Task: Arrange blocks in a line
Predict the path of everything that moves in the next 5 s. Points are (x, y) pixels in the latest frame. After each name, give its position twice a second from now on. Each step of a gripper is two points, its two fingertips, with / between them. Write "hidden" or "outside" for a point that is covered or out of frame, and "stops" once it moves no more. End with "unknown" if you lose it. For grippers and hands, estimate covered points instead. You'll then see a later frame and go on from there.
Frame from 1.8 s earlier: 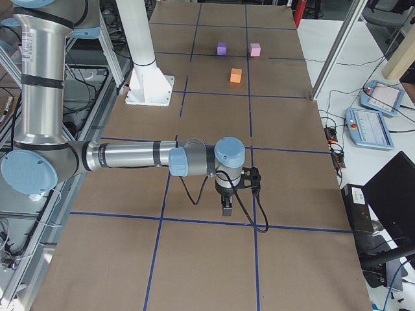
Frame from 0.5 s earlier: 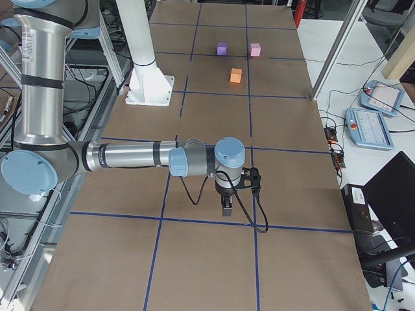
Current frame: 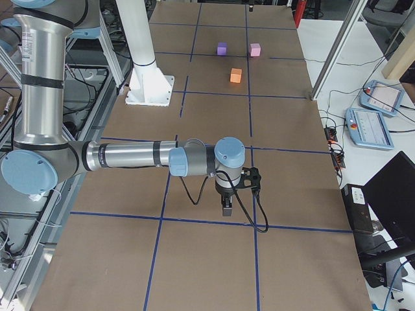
orange block: (236, 75) (236, 75) (236, 75) (236, 75) (236, 75) (236, 75) (236, 75) (237, 74) (238, 72) (240, 57) (242, 45)
robot's left gripper: (248, 10)/(247, 15) (240, 32)/(238, 39) (236, 48)/(235, 56) (234, 59)/(233, 67) (237, 66)/(236, 73) (234, 70)/(233, 78) (233, 73)/(232, 81) (234, 74)/(234, 81) (236, 70)/(236, 74) (240, 51)/(241, 55) (237, 45)/(237, 49)

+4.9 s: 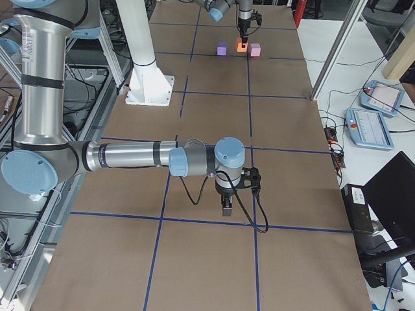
robot's left gripper: (238, 45)/(238, 49) (235, 45)/(235, 49) (235, 47)/(236, 51) (236, 49)/(236, 52) (235, 49)/(236, 52) (235, 49)/(235, 53) (235, 46)/(236, 53) (238, 42)/(237, 48) (245, 31)/(244, 37) (250, 12)/(248, 19) (246, 0)/(244, 7)

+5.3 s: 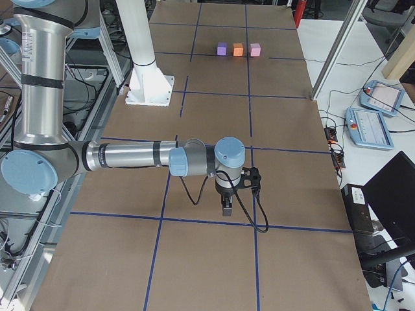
robot's left gripper: outside/(240, 3) outside/(234, 2) stops

